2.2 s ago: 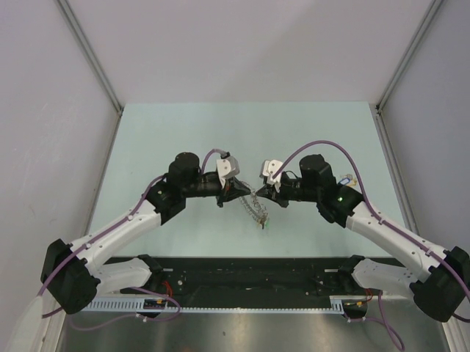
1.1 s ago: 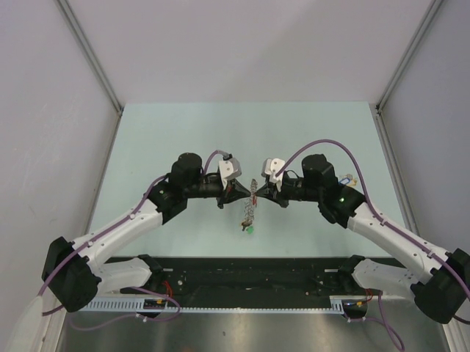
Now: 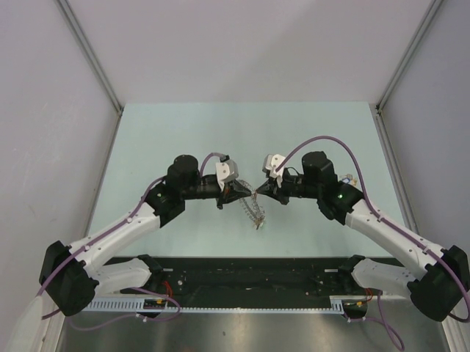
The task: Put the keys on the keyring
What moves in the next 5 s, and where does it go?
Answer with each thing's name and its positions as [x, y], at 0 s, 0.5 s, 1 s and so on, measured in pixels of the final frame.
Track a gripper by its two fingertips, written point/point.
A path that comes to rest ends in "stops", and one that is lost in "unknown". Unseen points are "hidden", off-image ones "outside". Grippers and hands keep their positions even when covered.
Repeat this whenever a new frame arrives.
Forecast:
key with red tag: [256, 196] [256, 198] [256, 199] [255, 200] [255, 202] [256, 203] [257, 204] [257, 205] [254, 205] [257, 202] [258, 200]

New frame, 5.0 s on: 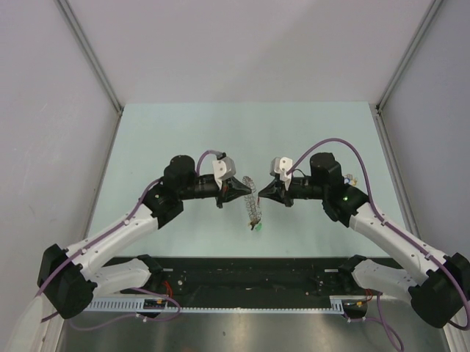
large metal keyring with keys: [252, 201] [221, 197] [201, 201] stops
key with red tag: [258, 200] [264, 203] [271, 214] [262, 212] [249, 205] stops
robot's left gripper: [251, 190]/[251, 190] [213, 187]/[213, 187] [197, 189]/[197, 189] stops
robot's right gripper: [258, 194]/[258, 194] [263, 194]/[263, 194] [277, 210]/[277, 210] [262, 207]/[262, 207] [253, 202]/[253, 202] [252, 198]/[256, 194] [253, 203]/[256, 199] [254, 205]/[255, 202] stops

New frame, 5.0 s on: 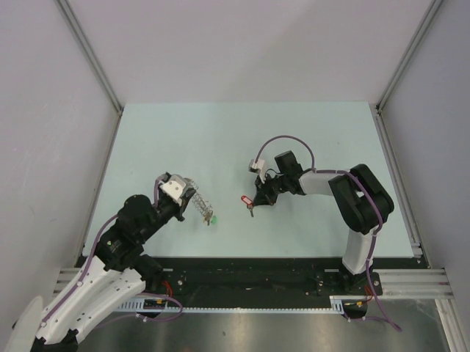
large metal keyring with keys: [198, 199] [200, 199] [210, 201] [205, 202] [205, 201] [205, 200] [204, 200] [205, 201] [205, 202] [206, 202] [215, 203]
key with red tag: [248, 205] [248, 202] [248, 202] [248, 211] [248, 211] [248, 211] [248, 211] [248, 211] [248, 211] [249, 211] [252, 194]
robot's left gripper: [195, 189]/[195, 189] [197, 190]/[197, 190] [204, 191]/[204, 191] [199, 190]/[199, 190] [199, 191]/[199, 191] [200, 192]/[200, 192] [200, 192]/[200, 192] [200, 192]/[200, 192] [200, 192]/[200, 192] [201, 192]/[201, 192] [211, 190]/[211, 190]
robot's right gripper: [253, 204]/[253, 204] [252, 197]/[252, 197] [252, 197]/[252, 197] [253, 211]/[253, 211] [256, 213]/[258, 210] [255, 213]/[257, 210] [252, 209]/[253, 206] [253, 211]/[253, 209] [252, 211]/[252, 210] [254, 211]/[254, 211] [256, 186]/[256, 186]

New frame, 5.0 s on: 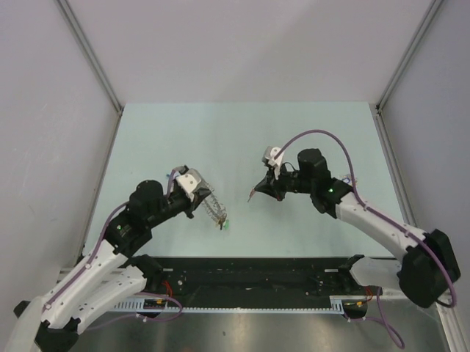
large metal keyring with keys: [213, 203] [234, 197] [250, 199] [252, 206] stops
key with red tag: [251, 194] [259, 190] [264, 194] [261, 200] [260, 200] stops
robot's left gripper: [210, 191]/[210, 191] [234, 180]/[234, 180] [249, 188]/[249, 188] [251, 196]/[251, 196] stops
robot's right gripper: [255, 187]/[255, 187] [263, 181]/[263, 181] [267, 188]/[267, 188] [263, 195]/[263, 195] [262, 195]/[262, 195] stops

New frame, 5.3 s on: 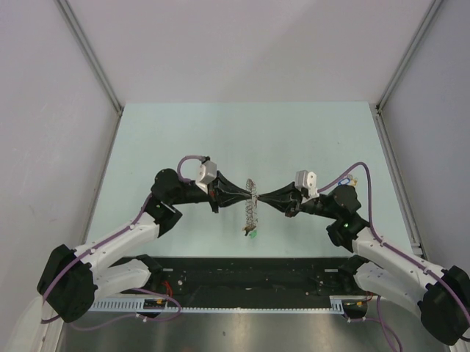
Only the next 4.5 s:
large metal keyring with keys: [251, 205] [253, 206] [253, 206] [254, 206] [254, 206] [258, 209] [260, 211] [253, 206] stops
key with red tag: [256, 202] [256, 203] [257, 203] [257, 203] [258, 203] [261, 200] [263, 196] [264, 196] [263, 198] [258, 199]
robot's left gripper: [251, 195]/[251, 195] [253, 197]/[253, 197] [253, 196]/[253, 196] [254, 196]/[254, 196] [256, 197]/[256, 197] [258, 196]/[258, 196] [259, 204]/[259, 204] [251, 194]/[251, 194] stops
robot's right gripper: [258, 196]/[258, 196] [257, 199]/[257, 199] [258, 198]/[258, 198] [259, 198]/[259, 198] [259, 198]/[259, 198] [261, 197]/[261, 197] [265, 188]/[265, 188] [268, 189]/[268, 189] [265, 191]/[265, 191] [261, 191]/[261, 191]

